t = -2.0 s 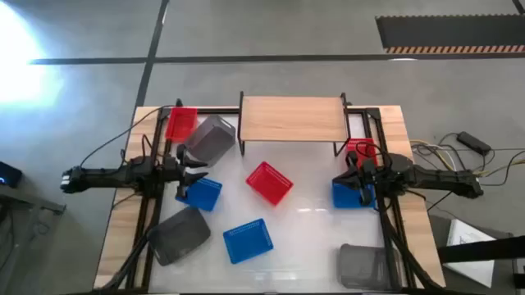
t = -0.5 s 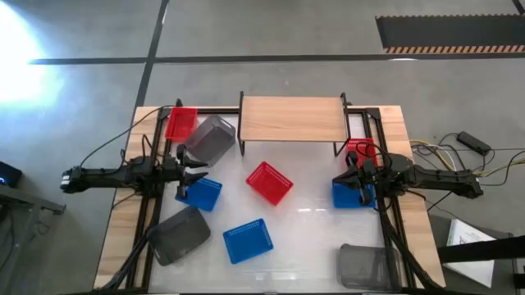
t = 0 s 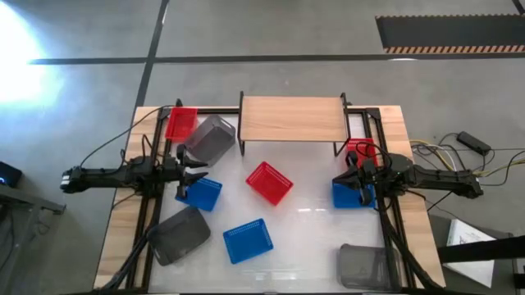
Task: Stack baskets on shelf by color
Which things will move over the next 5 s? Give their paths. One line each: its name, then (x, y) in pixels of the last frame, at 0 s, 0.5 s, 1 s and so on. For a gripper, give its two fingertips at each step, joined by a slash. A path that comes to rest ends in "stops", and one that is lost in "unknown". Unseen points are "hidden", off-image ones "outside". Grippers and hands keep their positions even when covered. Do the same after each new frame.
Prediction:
red plastic basket: (269, 183) (269, 183) (269, 183) (269, 183) (269, 183) (269, 183) (269, 183) (271, 186) (268, 171) (261, 142) (255, 114)
robot's left gripper: (210, 167)/(210, 174) (204, 159)/(204, 166) (185, 133)/(184, 138) (247, 143)/(250, 149) (272, 162)/(275, 169) (284, 189)/(289, 195) (277, 188)/(284, 197) (276, 196)/(278, 198) (279, 225)/(279, 225) (275, 151)/(275, 151) (252, 131)/(252, 131)

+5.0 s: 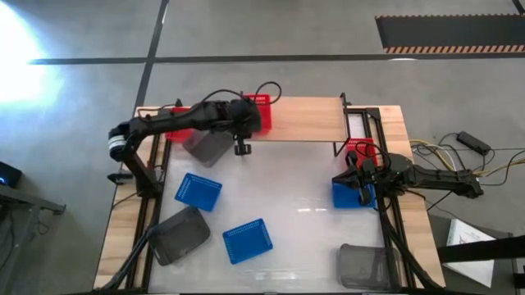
gray translucent bin: (179, 235) (179, 235) (179, 235) (179, 235) (179, 235) (179, 235) (179, 235) (183, 236) (209, 231) (251, 189) (286, 175)
robot's left gripper: (252, 131)/(252, 131) (249, 131)/(249, 131) (246, 123)/(247, 130) (243, 124)/(246, 133) (229, 190)/(230, 200) (177, 242)/(181, 251) (168, 260)/(170, 270) (170, 270)/(170, 270) (195, 267)/(195, 267) (255, 214)/(255, 214) (280, 209)/(280, 209)

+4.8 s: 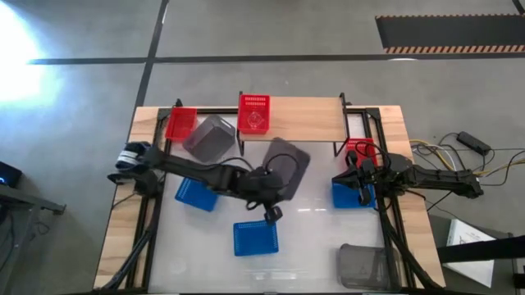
gray translucent bin: (284, 169) (290, 184) (289, 183) (288, 185) (286, 187) (292, 186) (296, 147) (293, 111) stops
robot's left gripper: (282, 199)/(282, 199) (281, 210)/(282, 211) (284, 203)/(284, 216) (268, 191)/(262, 203) (272, 200)/(272, 201) (295, 209)/(295, 209) (308, 162)/(308, 162) (304, 130)/(304, 130) (303, 130)/(303, 130) (305, 126)/(305, 132) (303, 126)/(304, 136)

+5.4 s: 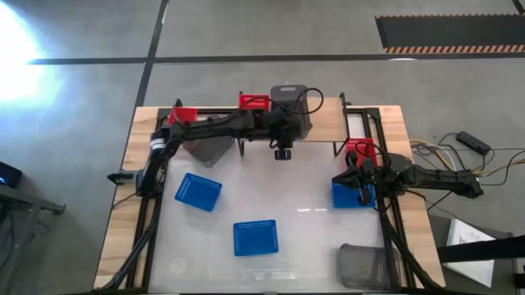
robot's left gripper: (293, 127)/(294, 137) (297, 134)/(297, 135) (296, 130)/(296, 130) (295, 127)/(295, 131) (288, 130)/(289, 138) (266, 198)/(267, 206) (246, 225)/(248, 233) (243, 215)/(245, 222) (243, 202)/(246, 209) stops
robot's right gripper: (331, 180)/(331, 180) (331, 180)/(331, 180) (331, 180)/(331, 180) (331, 180)/(331, 180) (331, 180)/(331, 180) (331, 180)/(331, 180) (339, 179)/(339, 179) (308, 203)/(308, 203) (287, 230)/(282, 224) (285, 236)/(279, 232) (281, 234)/(273, 232)

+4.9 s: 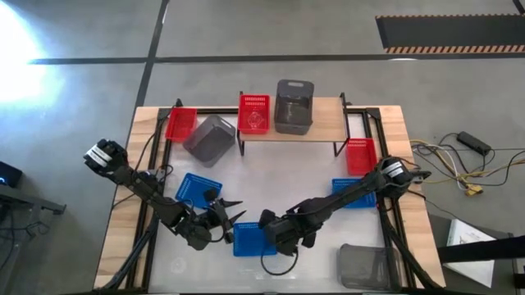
blue plastic basket: (254, 238) (257, 234) (284, 188) (320, 128) (333, 113) stops
robot's left gripper: (243, 203)/(246, 210) (243, 205)/(246, 212) (243, 205)/(246, 213) (243, 205)/(246, 213) (244, 205)/(246, 213) (244, 205)/(247, 213) (244, 205)/(247, 213) (246, 206)/(249, 214) (237, 208)/(239, 216) (248, 218)/(250, 226) (256, 220)/(257, 228)
robot's right gripper: (281, 235)/(273, 232) (275, 237)/(271, 235) (296, 225)/(296, 225) (328, 141)/(328, 141) (332, 132)/(332, 132) (332, 130)/(333, 126) (335, 131)/(337, 126) (313, 194)/(313, 191) (306, 229)/(306, 227) (331, 252)/(330, 250) (358, 288)/(357, 286)

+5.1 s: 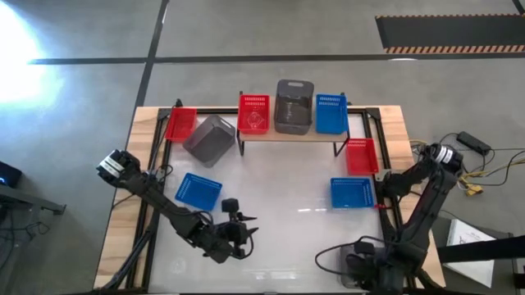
gray translucent bin: (369, 267) (355, 254) (340, 241) (322, 227) (305, 215) (301, 211) (299, 212) (296, 213) (287, 206) stops
robot's left gripper: (257, 218)/(258, 226) (258, 214)/(260, 222) (262, 219)/(263, 227) (263, 223)/(264, 231) (258, 234)/(259, 242) (261, 227)/(262, 235) (266, 227)/(268, 234) (262, 236)/(263, 244) stops
robot's right gripper: (356, 290)/(356, 287) outside/(353, 292) (352, 288)/(351, 284) (300, 242)/(300, 242) (276, 225)/(277, 220) (322, 233)/(318, 226) (328, 232)/(325, 227) (297, 244)/(297, 244) (279, 233)/(278, 227) (289, 233)/(287, 227) (289, 231)/(289, 231)

